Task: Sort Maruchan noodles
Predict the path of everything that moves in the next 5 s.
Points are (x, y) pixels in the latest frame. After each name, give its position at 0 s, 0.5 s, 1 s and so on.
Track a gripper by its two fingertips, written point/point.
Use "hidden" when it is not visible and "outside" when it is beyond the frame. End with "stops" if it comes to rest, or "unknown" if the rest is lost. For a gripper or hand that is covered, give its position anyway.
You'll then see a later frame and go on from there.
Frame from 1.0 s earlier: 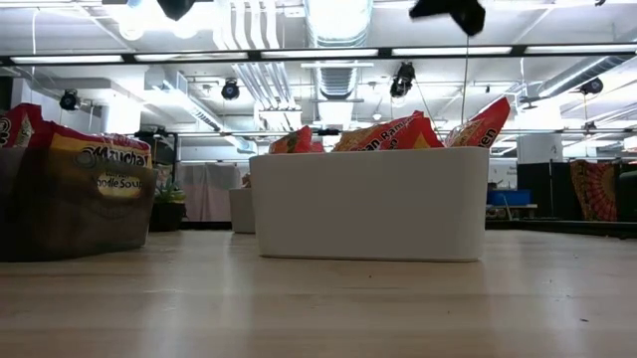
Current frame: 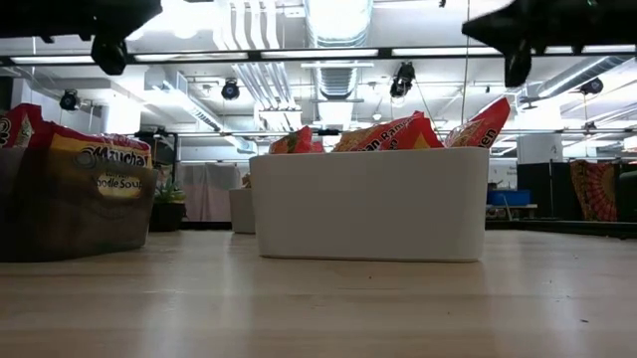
robot's left gripper: (166, 10)/(165, 5) (158, 33)/(156, 29) (165, 75)/(164, 72) stops
robot's right gripper: (459, 30)/(459, 30) (486, 54)/(486, 54) (484, 83)/(484, 83) (489, 130)/(489, 130) (489, 120)/(489, 120) stops

